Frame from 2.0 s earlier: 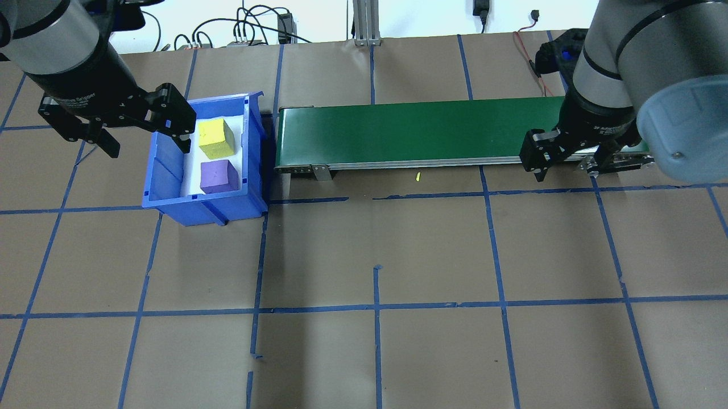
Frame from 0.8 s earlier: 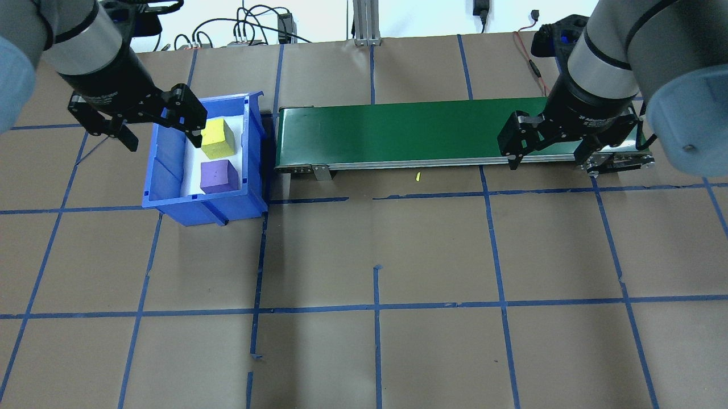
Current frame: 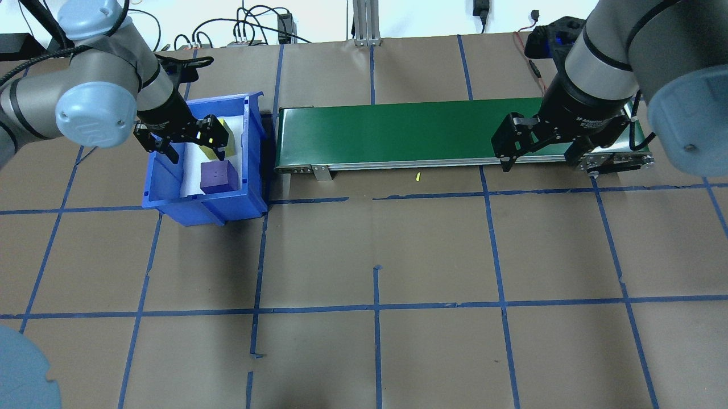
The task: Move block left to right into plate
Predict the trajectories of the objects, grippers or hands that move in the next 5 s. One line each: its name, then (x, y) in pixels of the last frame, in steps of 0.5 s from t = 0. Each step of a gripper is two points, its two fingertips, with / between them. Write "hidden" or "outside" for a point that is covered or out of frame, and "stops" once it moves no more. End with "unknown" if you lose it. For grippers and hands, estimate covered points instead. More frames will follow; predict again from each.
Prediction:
purple block: (218, 176) (218, 176) (218, 176) (209, 170) (200, 130) (239, 113) (287, 121) (304, 131) (321, 133) (336, 132) (351, 131)
robot's left gripper: (178, 159)/(221, 156) (192, 165)/(232, 161) (208, 174)/(224, 173) (207, 165)/(218, 164) (193, 125)/(206, 124) (233, 106)/(247, 104) (282, 117)/(302, 115) (282, 123)/(321, 118) (263, 99)/(307, 94) (209, 94)/(253, 88) (192, 110)/(232, 99)

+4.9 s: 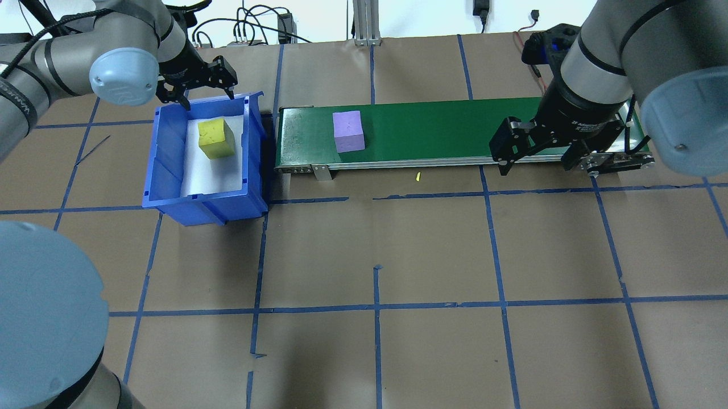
purple block: (348, 131) (365, 131) (380, 130) (396, 129) (411, 128) (426, 128) (440, 128) (454, 128) (468, 129) (484, 129) (498, 128)
yellow block: (216, 137) (216, 137) (216, 137) (212, 137) (212, 126) (224, 108) (255, 106) (287, 116) (300, 124) (314, 127) (328, 126)
robot's left gripper: (191, 107)/(232, 97) (195, 121)/(233, 110) (201, 131)/(229, 123) (213, 139)/(224, 136) (199, 122)/(210, 119) (205, 102)/(216, 99) (259, 102)/(270, 100) (287, 115)/(305, 112) (282, 123)/(319, 118) (263, 114)/(307, 110) (203, 117)/(257, 114)
robot's right gripper: (502, 169)/(561, 165) (469, 132)/(516, 132) (461, 113)/(504, 118) (459, 104)/(501, 110) (446, 102)/(486, 111) (443, 109)/(482, 117) (442, 117)/(480, 125) (441, 116)/(479, 125) (444, 101)/(482, 109) (453, 101)/(492, 108) (509, 89)/(550, 91)

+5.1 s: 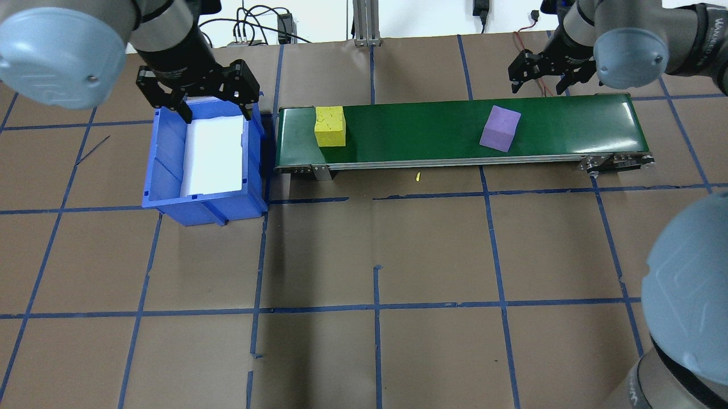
purple block: (499, 128) (516, 127) (531, 127) (547, 126) (560, 124) (602, 124) hidden hidden hidden hidden hidden
yellow block: (330, 126) (345, 126) (360, 125) (375, 124) (391, 124) (406, 123) (423, 122) (438, 122) (454, 120) (470, 120) (486, 119)
robot's left gripper: (195, 119)/(250, 116) (160, 136)/(222, 135) (153, 145)/(214, 142) (136, 140)/(198, 134) (140, 144)/(201, 140) (144, 145)/(205, 142) (145, 144)/(206, 141) (144, 143)/(205, 139) stops
robot's right gripper: (514, 90)/(554, 92) (531, 104)/(569, 108) (535, 112)/(575, 121) (534, 113)/(575, 121) (543, 118)/(569, 122) (598, 122)/(619, 120) outside outside outside outside (652, 120)/(698, 110)

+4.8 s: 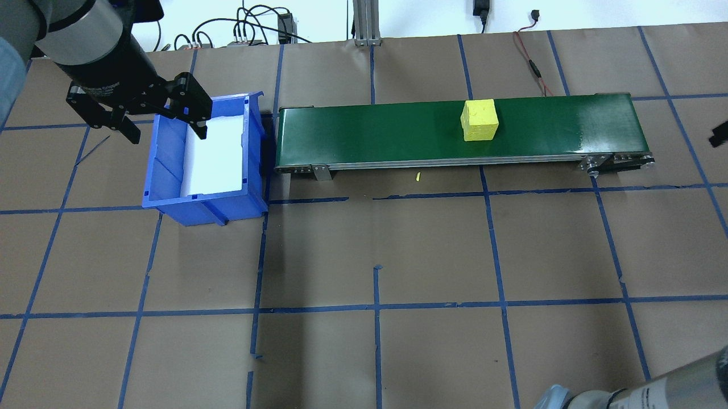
yellow block: (479, 119) (494, 119) (510, 118) (526, 118) (542, 117) (560, 118) (622, 123) (677, 126) hidden hidden hidden
robot's right gripper: (721, 145)/outside (593, 98)/(637, 93) (550, 95)/(589, 97) (537, 104)/(573, 112) (535, 104)/(570, 113) (544, 122)/(554, 125) (601, 128)/(612, 126) (718, 158)/outside outside outside outside

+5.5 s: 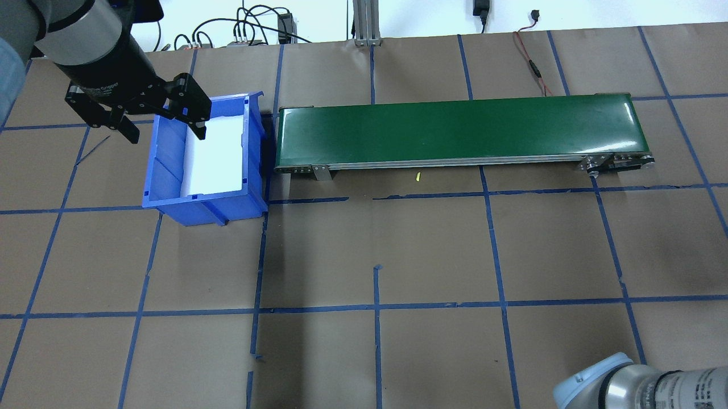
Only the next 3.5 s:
robot's right gripper: outside (714, 151)/outside (567, 103)/(617, 95) (489, 112)/(545, 106) (478, 140)/(535, 132) (498, 161)/(558, 151) (495, 161)/(554, 152) (489, 161)/(548, 153)

